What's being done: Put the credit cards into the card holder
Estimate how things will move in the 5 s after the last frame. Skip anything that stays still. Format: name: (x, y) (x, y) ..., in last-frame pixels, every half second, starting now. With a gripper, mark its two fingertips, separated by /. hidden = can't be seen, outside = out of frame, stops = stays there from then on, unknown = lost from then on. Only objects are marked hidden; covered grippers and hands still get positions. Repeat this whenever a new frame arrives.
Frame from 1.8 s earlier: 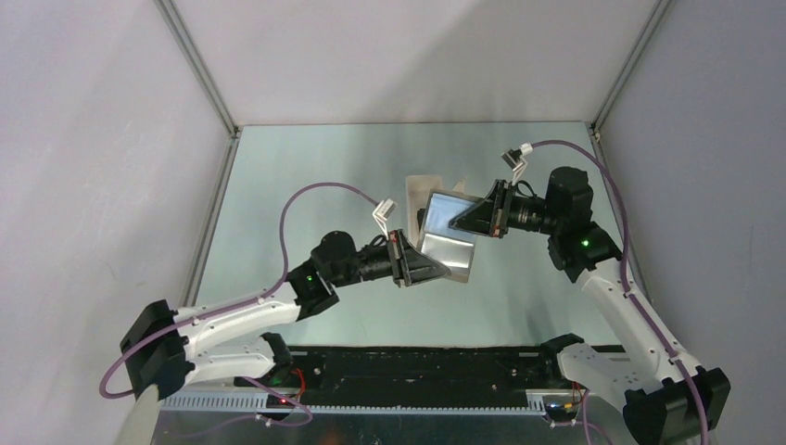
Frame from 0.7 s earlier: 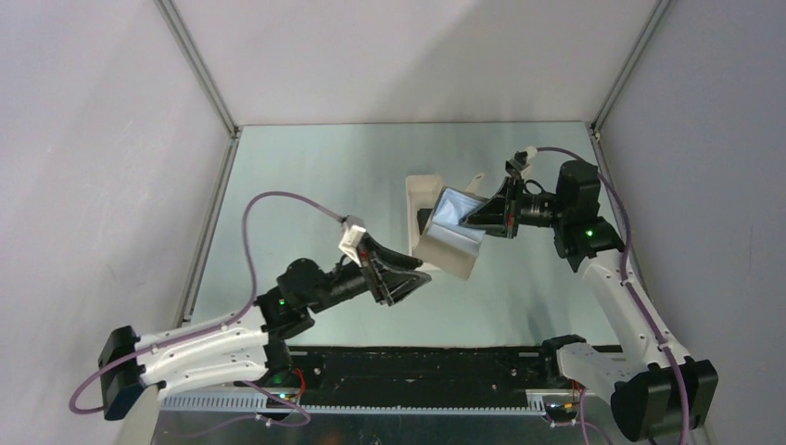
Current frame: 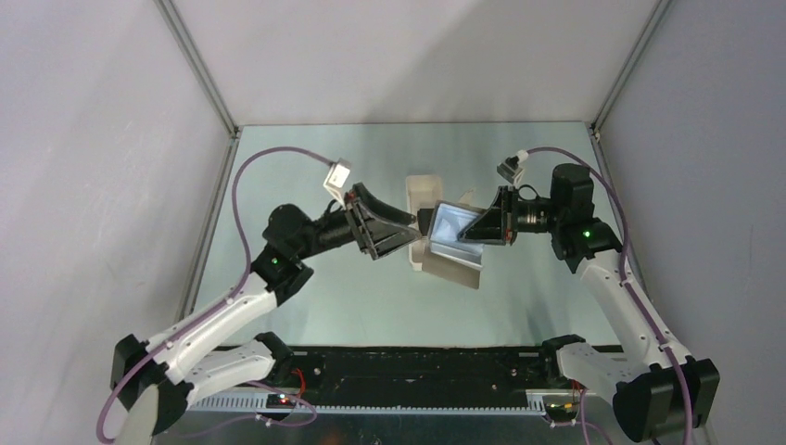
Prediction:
grey card holder with blue sleeves: (454, 243) (451, 251) (449, 250) (445, 248) (431, 238) (417, 228) (415, 227) (415, 229) (409, 229) (410, 234) (417, 243)
robot's left gripper: (416, 217)/(421, 231) (428, 227)/(437, 238) (443, 248)/(449, 255) (440, 243)/(440, 243) (421, 222)/(421, 222) (413, 221)/(413, 221) (406, 217)/(406, 217) (411, 222)/(411, 222) (406, 221)/(406, 221) (406, 221)/(406, 221) (376, 223)/(394, 227)
robot's right gripper: (458, 237)/(458, 237) (454, 246)/(454, 246) (449, 251)/(450, 251) (447, 247)/(452, 249) (435, 252)/(442, 255) (450, 228)/(448, 233) (438, 218)/(439, 227) (435, 219)/(435, 226) (437, 232)/(437, 235) (426, 243)/(427, 244) (434, 241)/(434, 241)

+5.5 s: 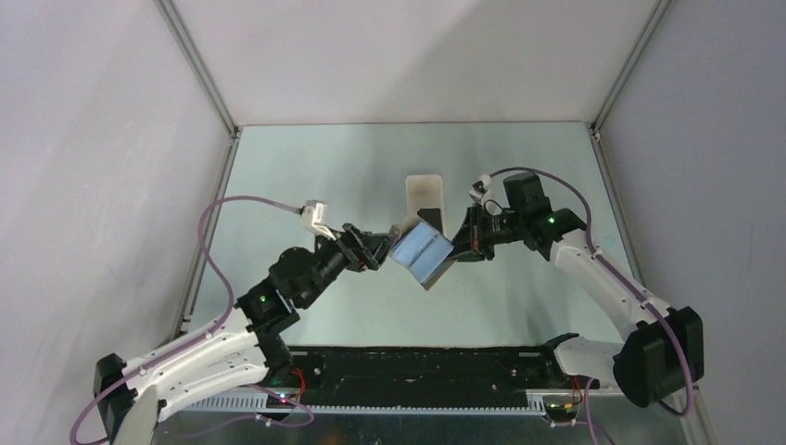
grey card holder with blue sleeves: (422, 252) (419, 293) (414, 313) (415, 317) (412, 320) (410, 319) (407, 315) (408, 314) (410, 315) stops
robot's left gripper: (371, 231)/(394, 233) (381, 255)/(404, 258) (408, 290)/(408, 290) (410, 294)/(410, 294) (413, 294)/(413, 294) (412, 309)/(412, 309) (411, 315)/(411, 315) stops
robot's right gripper: (440, 258)/(440, 258) (440, 294)/(440, 294) (432, 309)/(432, 309) (432, 313)/(432, 313) (432, 316)/(432, 316) (431, 314)/(431, 314) (427, 297)/(447, 294) (424, 287)/(424, 287) (412, 297)/(412, 297) (433, 309)/(433, 309) (439, 322)/(439, 322)

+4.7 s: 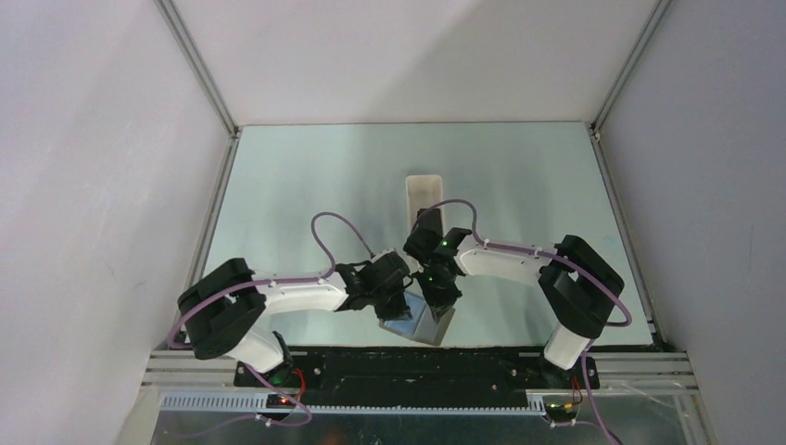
robot's left gripper: (410, 316)/(410, 316) (408, 315)/(408, 315) (408, 307)/(408, 307) (407, 306)/(407, 306) (408, 305)/(408, 305) (409, 304)/(409, 304) (405, 302)/(405, 302) (402, 301)/(402, 301) (399, 301)/(399, 301) (393, 301)/(393, 301) (392, 299)/(392, 299)
robot's right gripper: (436, 317)/(436, 317) (440, 320)/(440, 320) (437, 304)/(437, 304) (414, 316)/(414, 316) (431, 332)/(431, 332) (432, 328)/(432, 328) (423, 307)/(423, 307) (432, 316)/(432, 316) (435, 320)/(435, 320) (443, 320)/(443, 320) (446, 318)/(446, 318)

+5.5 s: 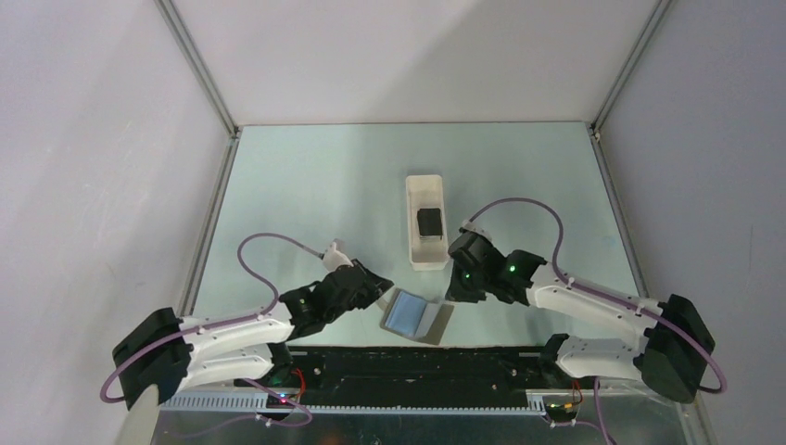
white rectangular tray: (426, 222) (426, 222) (426, 222) (426, 223) (426, 224) (426, 226) (426, 227) (426, 228) (425, 230) (431, 234) (438, 239)
stack of black credit cards: (430, 222) (430, 222) (430, 222) (430, 223) (429, 224) (429, 226) (429, 227) (428, 228) (427, 229) (433, 233) (440, 238)
robot's left gripper: (388, 283)/(390, 281) (407, 292)/(411, 290) (411, 305)/(414, 304) (410, 316)/(412, 314) (412, 318)/(414, 317) (413, 319)/(415, 318) stops
robot's right gripper: (448, 296)/(448, 296) (455, 271)/(462, 273) (445, 236)/(463, 237) (447, 233)/(455, 233) (450, 233)/(450, 233) (450, 232)/(450, 232) (435, 228)/(452, 217) (409, 234)/(421, 227) (417, 240)/(417, 240) (433, 255)/(439, 250) (437, 234)/(459, 227)

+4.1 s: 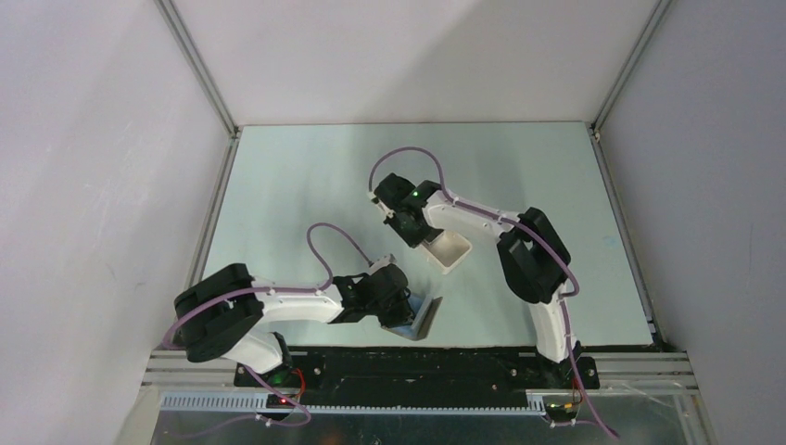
white rectangular tray: (425, 230) (432, 235) (438, 240) (435, 238) (431, 236) (431, 235) (428, 234) (423, 239) stops
stack of black credit cards: (427, 229) (435, 234) (441, 238) (438, 237) (434, 234) (434, 234) (431, 233) (425, 237) stops
robot's left gripper: (416, 320)/(417, 319) (417, 319)/(418, 318) (419, 315)/(421, 314) (419, 315)/(420, 315) (419, 316)/(420, 316) (420, 316)/(421, 316) (420, 317)/(421, 317) (425, 315)/(426, 315) (425, 315)/(429, 314) (417, 295)/(428, 292) (384, 245)/(396, 240)
robot's right gripper: (417, 243)/(418, 242) (430, 255)/(442, 244) (451, 233)/(476, 230) (483, 272)/(504, 275) (473, 274)/(489, 277) (465, 260)/(490, 266) (476, 252)/(479, 253) (476, 242)/(476, 242) (466, 237)/(489, 231) (451, 227)/(475, 225) (436, 228)/(451, 228)

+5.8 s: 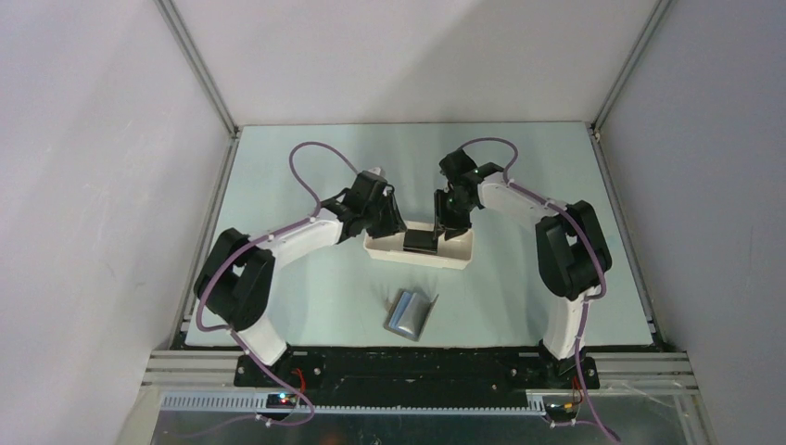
robot's left gripper: (396, 231)/(405, 228) (400, 235)/(406, 234) (405, 236)/(406, 236) (406, 236)/(406, 236) (408, 234)/(408, 234) (406, 234)/(408, 233) (411, 234)/(411, 234) stops

